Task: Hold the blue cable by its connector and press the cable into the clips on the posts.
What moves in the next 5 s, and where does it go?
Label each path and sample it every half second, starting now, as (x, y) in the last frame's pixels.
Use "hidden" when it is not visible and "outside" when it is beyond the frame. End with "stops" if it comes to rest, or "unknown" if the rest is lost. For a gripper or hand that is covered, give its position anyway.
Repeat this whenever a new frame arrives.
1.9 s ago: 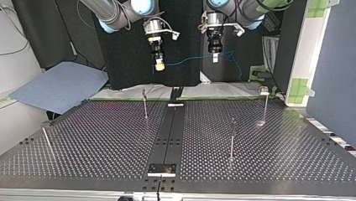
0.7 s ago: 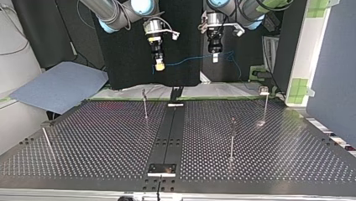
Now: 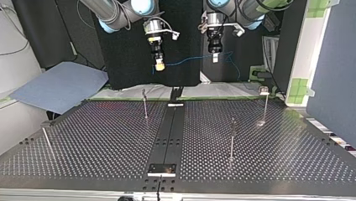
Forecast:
blue cable: (208, 56) (208, 56) (208, 56) (208, 56) (209, 56) (209, 53) (209, 52) (211, 60) (214, 69) (219, 79) (226, 90)
robot's left gripper: (215, 61) (215, 61) (215, 61) (215, 61) (215, 61) (220, 57) (220, 57) (222, 59) (229, 74) (239, 84) (250, 97)
robot's right gripper: (160, 66) (160, 66) (160, 66) (160, 66) (161, 66) (162, 62) (157, 61) (164, 71) (167, 78) (174, 88) (176, 96)

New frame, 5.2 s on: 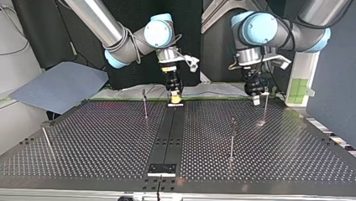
blue cable: (228, 95) (228, 96) (228, 100) (230, 107) (228, 110) (228, 112) (228, 115) (229, 118) (228, 123) (226, 127) (226, 126)
robot's left gripper: (257, 103) (259, 105) (253, 102) (258, 112) (253, 113) (252, 116) (248, 121) (250, 127) (250, 133) (252, 140) (253, 141)
robot's right gripper: (176, 97) (181, 106) (184, 113) (182, 114) (180, 119) (183, 120) (185, 123) (187, 125) (185, 128) (177, 132) (176, 133)

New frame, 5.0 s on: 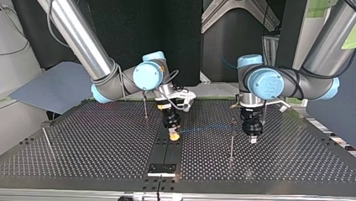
robot's left gripper: (253, 141) (257, 136) (251, 122) (250, 113) (246, 114) (245, 117) (243, 117) (240, 117) (227, 116) (219, 115) (216, 117)

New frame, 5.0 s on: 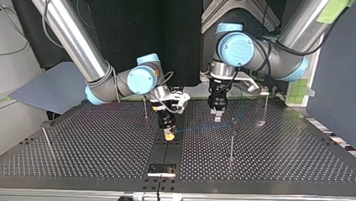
blue cable: (225, 124) (225, 124) (224, 125) (224, 126) (224, 127) (223, 127) (223, 125) (222, 125) (222, 124) (221, 122) (218, 118)
robot's left gripper: (216, 117) (212, 127) (211, 132) (214, 135) (214, 135) (216, 138) (215, 135) (213, 135) (213, 134) (201, 126) (191, 117)
robot's right gripper: (171, 132) (171, 132) (170, 133) (168, 133) (168, 133) (169, 133) (166, 132) (166, 132) (165, 131) (161, 124) (149, 111)

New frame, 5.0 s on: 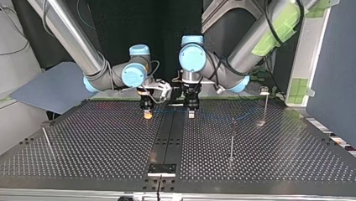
blue cable: (218, 118) (214, 115) (212, 111) (211, 107) (210, 105) (209, 103) (208, 102) (207, 102) (205, 103) (204, 104) (201, 106)
robot's left gripper: (191, 117) (182, 110) (176, 101) (168, 92) (166, 85) (166, 85) (166, 80) (163, 84) (159, 86) (155, 89) (152, 90)
robot's right gripper: (149, 111) (141, 102) (134, 95) (133, 84) (130, 79) (131, 76) (126, 82) (122, 84) (123, 84) (117, 87) (112, 90)

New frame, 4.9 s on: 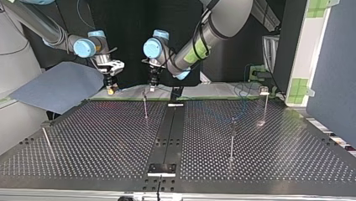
blue cable: (201, 106) (200, 107) (200, 108) (199, 110) (197, 112) stops
robot's left gripper: (152, 90) (150, 92) (153, 96) (156, 101) (159, 107) (160, 107) (164, 104) (155, 100) (142, 85) (143, 87) (145, 88)
robot's right gripper: (113, 90) (114, 91) (114, 94) (113, 97) (110, 99) (108, 101) stops

